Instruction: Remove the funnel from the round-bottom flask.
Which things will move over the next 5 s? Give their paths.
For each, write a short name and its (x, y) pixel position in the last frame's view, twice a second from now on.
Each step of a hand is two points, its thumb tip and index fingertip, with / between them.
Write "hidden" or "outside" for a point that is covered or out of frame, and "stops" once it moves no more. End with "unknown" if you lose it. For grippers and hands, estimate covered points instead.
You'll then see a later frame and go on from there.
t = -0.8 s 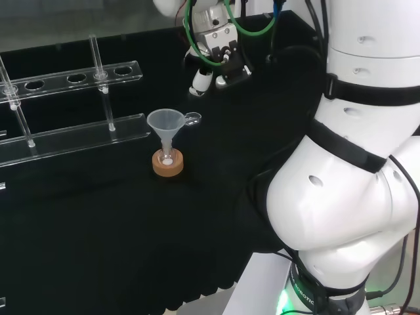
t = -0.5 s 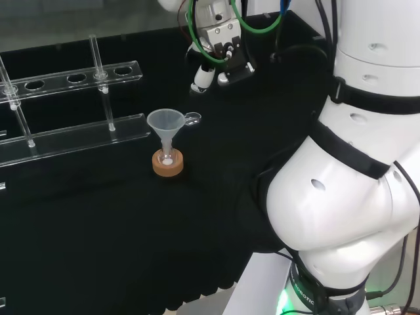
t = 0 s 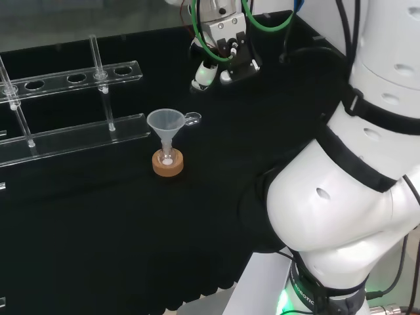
five-fingered robot hand: (194, 91)/(192, 59) (184, 105)/(185, 70) (170, 119)/(173, 82) (161, 130)/(164, 91) (157, 135)/(161, 96) (156, 137)/(158, 99) (155, 139)/(157, 101) (156, 144)/(156, 106) (158, 145)/(158, 108) stops

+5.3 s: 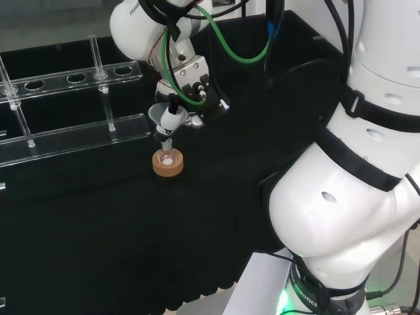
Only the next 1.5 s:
translucent plastic funnel: (167, 120) (164, 117) (161, 106) (158, 83)
five-fingered robot hand: (159, 139)/(160, 106) (155, 135)/(157, 102) (152, 125)/(152, 91) (149, 106)/(148, 70)

